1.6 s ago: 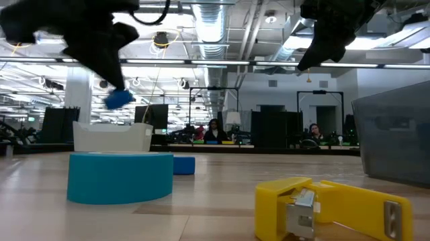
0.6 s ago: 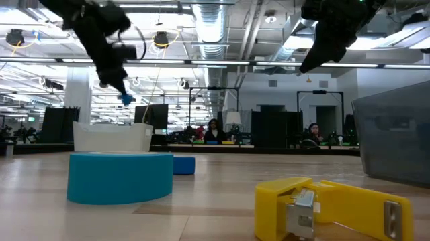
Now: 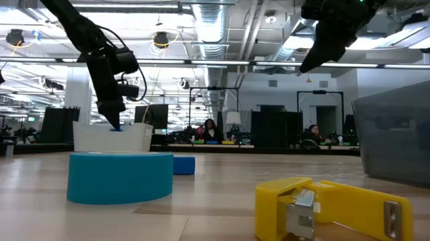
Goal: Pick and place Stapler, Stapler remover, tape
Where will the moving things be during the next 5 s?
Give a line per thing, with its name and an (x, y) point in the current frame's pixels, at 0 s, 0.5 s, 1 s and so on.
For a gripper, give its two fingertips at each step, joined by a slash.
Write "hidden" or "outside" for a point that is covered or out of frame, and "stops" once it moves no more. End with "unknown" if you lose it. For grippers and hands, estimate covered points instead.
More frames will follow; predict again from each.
robot's left gripper: (118, 129)/(118, 129) (126, 125)/(126, 125) (133, 122)/(135, 124) (164, 66)/(164, 65) (166, 34)/(165, 33) (162, 21)/(162, 20) (162, 22)/(162, 22) (162, 22)/(162, 22) stops
robot's right gripper: (300, 71)/(300, 71) (300, 71)/(300, 71) (300, 71)/(300, 71) (299, 71)/(299, 71) (288, 52)/(288, 52) (294, 20)/(294, 20) (284, 26)/(284, 26) (268, 27)/(268, 27) (289, 41)/(289, 41) (361, 23)/(363, 33) (373, 92)/(383, 125)

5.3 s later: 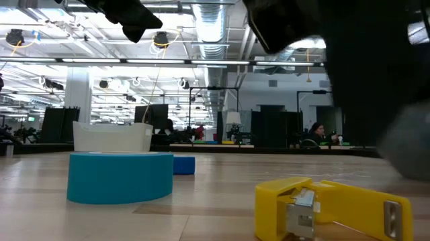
translucent gray plastic bin: (406, 139) (401, 134) (400, 134) (399, 133) (399, 133) (399, 133) (399, 133) (399, 133) (399, 133) (397, 128) (390, 114)
robot's right gripper: (357, 105)/(370, 142) (338, 44)/(348, 96) outside/(272, 8) outside outside outside outside (307, 28)/(323, 48) (316, 67)/(330, 79) (331, 119)/(344, 129) (425, 229)/outside

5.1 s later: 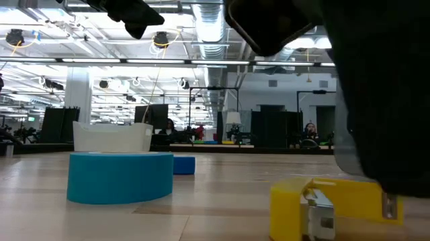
yellow stapler: (332, 207) (325, 201) (325, 201) (325, 201) (325, 201) (325, 201) (326, 201) (327, 201) (287, 172) (254, 55) (253, 47)
dark blue tape roll: hidden (384, 146) (383, 146) (402, 147) (426, 147) (415, 147) (413, 147) (421, 147) stops
teal tape roll: hidden (417, 146) (417, 146) (427, 146) (409, 147) (427, 147) (425, 147) (425, 147) (422, 147) (413, 147) (421, 147)
robot's left gripper: (163, 22)/(163, 21) (163, 22)/(163, 22) (163, 22)/(163, 22) (163, 22)/(163, 22) (163, 22)/(163, 21) (163, 21)/(163, 21) (163, 21)/(163, 21) (163, 21)/(163, 21) (163, 21)/(163, 21) (158, 10)/(158, 10) (157, 17)/(156, 17)
robot's right gripper: (401, 221)/(414, 231) (298, 162)/(311, 171) (318, 166)/(326, 171) (307, 161)/(305, 165) (328, 170)/(322, 172) (336, 162)/(323, 171) (335, 162)/(323, 171) (358, 204)/(345, 204) (315, 194)/(315, 194) (248, 60)/(248, 60) (259, 56)/(259, 56)

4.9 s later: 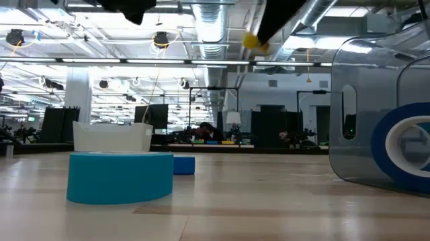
yellow stapler: (255, 43) (242, 62) (197, 52) (178, 41) (178, 39) (178, 32) (176, 27) stops
teal tape roll: (423, 147) (413, 147) stops
robot's left gripper: (155, 5)/(155, 4) (159, 35)/(159, 35) (165, 25)/(165, 25) (170, 32)/(167, 28) (171, 41)/(166, 31) (171, 41)/(166, 31) (171, 39)/(166, 29) (173, 33)/(168, 22) (176, 34)/(171, 25) (185, 39)/(182, 32) (184, 36)/(181, 30)
robot's right gripper: (257, 46)/(257, 46) (240, 65)/(240, 65) (198, 55)/(198, 55) (180, 47)/(180, 47) (179, 40)/(179, 40) (179, 32)/(179, 32) (178, 30)/(178, 30) (177, 28)/(177, 28) (175, 26)/(175, 26) (177, 31)/(177, 31) (178, 36)/(178, 36)

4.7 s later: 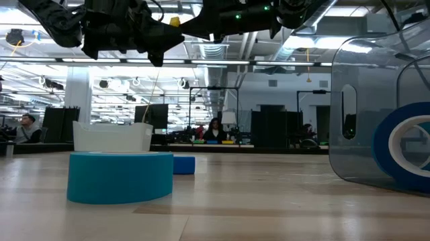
yellow stapler: (175, 26) (175, 26) (176, 26) (173, 36) (150, 83) (131, 106) hidden hidden hidden hidden hidden
robot's left gripper: (184, 37)/(181, 30) (183, 35)/(182, 31) (183, 29)/(182, 27) (182, 37)/(181, 35) (160, 83)/(161, 82) (129, 116)/(131, 115) (117, 127)/(125, 124) (144, 110)/(146, 107) (160, 68)/(160, 68) (150, 19)/(150, 19) (151, 23)/(151, 23)
robot's right gripper: (177, 31)/(177, 31) (178, 36)/(178, 36) (179, 41)/(180, 42) (192, 51)/(193, 51) (212, 36)/(212, 36) (216, 31)/(216, 31) (216, 31)/(216, 31) (242, 24)/(242, 24) (275, 17)/(275, 17) (316, 24)/(316, 24) (324, 45)/(324, 45)

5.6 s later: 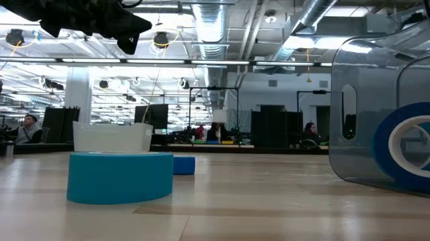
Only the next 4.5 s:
translucent gray plastic bin: (384, 110) (384, 110) (384, 110) (384, 110) (384, 110) (392, 110) (401, 109) (406, 109) (409, 111) (411, 112)
dark blue tape roll: (419, 147) (419, 147) (419, 147) (419, 147) (419, 147) (383, 155) (338, 165) (317, 170) (313, 172) (309, 174)
teal tape roll: (415, 147) (415, 147) (415, 147) (415, 147) (415, 147) (416, 144) (417, 142) (420, 142) (424, 143) (427, 145)
robot's left gripper: (151, 25)/(151, 25) (146, 38)/(146, 38) (145, 40)/(145, 39) (145, 40)/(145, 40) (145, 40)/(145, 40) (145, 40)/(145, 40) (145, 40)/(145, 40) (143, 49)/(142, 49) (140, 65)/(140, 65) (141, 64)/(141, 64)
robot's right gripper: outside outside outside outside/(356, 12) (327, 26)/(321, 36) (348, 55)/(341, 64) (319, 63)/(316, 71) (327, 48)/(322, 57) (361, 62)/(356, 71) (397, 95)/(389, 102)

